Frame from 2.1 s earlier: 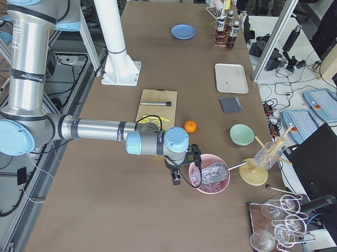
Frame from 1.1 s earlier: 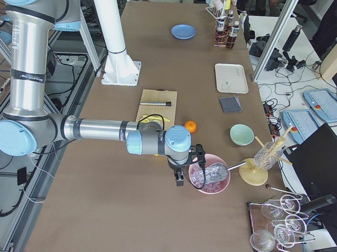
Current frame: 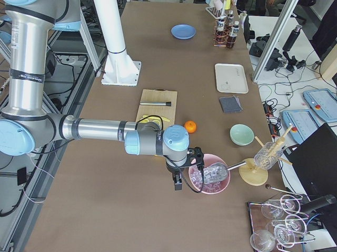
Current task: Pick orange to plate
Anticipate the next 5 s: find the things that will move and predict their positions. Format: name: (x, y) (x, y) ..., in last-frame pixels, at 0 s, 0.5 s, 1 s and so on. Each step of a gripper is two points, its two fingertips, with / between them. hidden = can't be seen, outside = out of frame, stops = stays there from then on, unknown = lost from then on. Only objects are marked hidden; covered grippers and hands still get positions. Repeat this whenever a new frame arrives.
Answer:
blue plate: (183, 31) (183, 31) (183, 31) (183, 31) (183, 32) (184, 34) (185, 42) (185, 52) (180, 63) (176, 72) (177, 72)
orange: (190, 127) (190, 127) (190, 127) (190, 127) (190, 127) (190, 127) hidden hidden hidden (189, 123) (188, 108)
left gripper: (179, 190)/(178, 184) (177, 188)/(177, 183) (176, 187)/(175, 182) (175, 185)/(174, 180) (175, 184)/(174, 179) (177, 180)/(177, 175) (186, 162)/(186, 157) (193, 146)/(193, 141) (194, 137)/(194, 132) (195, 127)/(194, 122) (191, 113)/(191, 108)
right gripper: outside outside outside (185, 23)/(185, 21) (186, 27)/(186, 25) (186, 29)/(186, 27) (185, 36)/(185, 34) (184, 44)/(184, 42) (179, 55)/(179, 53) (176, 62)/(176, 60) (179, 55)/(179, 53)

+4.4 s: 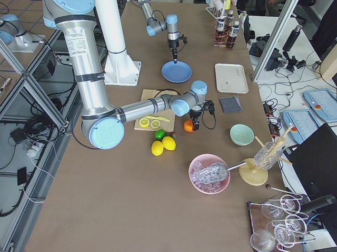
orange: (190, 126) (188, 112) (187, 97) (185, 83) (182, 78) (178, 74) (175, 71) stops
left gripper: (195, 130)/(194, 125) (192, 116)/(192, 112) (189, 102)/(189, 98) (186, 88)/(186, 84) (183, 83)/(183, 79) (180, 79)/(180, 75) (177, 75)/(178, 71) (182, 96)/(182, 92) (189, 125)/(189, 120) (190, 159)/(189, 154) (187, 172)/(187, 167)
right gripper: (175, 64)/(175, 61) (178, 57)/(178, 55) (181, 50)/(181, 48) (184, 44)/(184, 42) (186, 43)/(186, 41) (187, 44)/(187, 42) (188, 44)/(188, 42) (189, 32)/(189, 30) (191, 18)/(191, 16) (189, 7)/(189, 5) outside

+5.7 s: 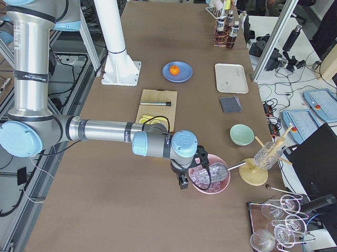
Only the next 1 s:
left gripper: (184, 189)/(183, 184) (186, 182)/(185, 178) (188, 177)/(187, 173)

